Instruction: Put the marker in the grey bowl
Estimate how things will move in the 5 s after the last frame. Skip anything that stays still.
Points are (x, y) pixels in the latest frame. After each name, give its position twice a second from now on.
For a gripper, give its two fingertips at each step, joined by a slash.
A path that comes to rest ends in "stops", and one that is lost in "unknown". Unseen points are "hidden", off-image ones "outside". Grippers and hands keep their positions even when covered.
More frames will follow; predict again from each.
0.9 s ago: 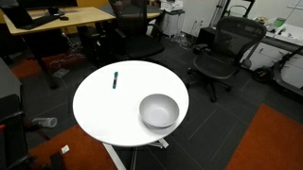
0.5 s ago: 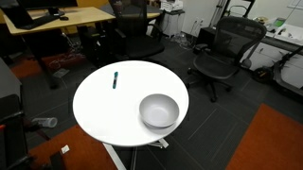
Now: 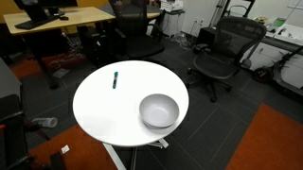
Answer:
teal and black marker: (115, 80) (115, 80) (115, 80) (115, 80) (115, 80) (115, 80) (115, 80) (115, 80) (116, 80) (121, 79) (126, 75)
gripper: (43, 19)/(28, 8) (70, 27)/(48, 24) (94, 41)/(69, 40) (111, 49)/(89, 50) (116, 58)/(97, 59) (119, 66)/(102, 67) (122, 71)/(106, 72) (125, 75)/(110, 75) (126, 77)/(114, 78) (124, 77)/(121, 77) (127, 76)/(124, 76)

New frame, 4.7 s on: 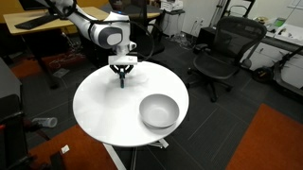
teal and black marker: (122, 79) (128, 73) (134, 67) (140, 61) (147, 65) (154, 75) (157, 90) (158, 99) (158, 107) (159, 115) (159, 115)
gripper: (124, 77)/(121, 77) (129, 73)/(126, 73) (138, 63)/(134, 63) (149, 59)/(146, 58) (156, 64)/(154, 62) (163, 78)/(162, 75) (165, 94)/(165, 90) (165, 103)/(164, 99) (166, 105)/(166, 97) (169, 99)/(167, 82) (153, 84)/(150, 67)

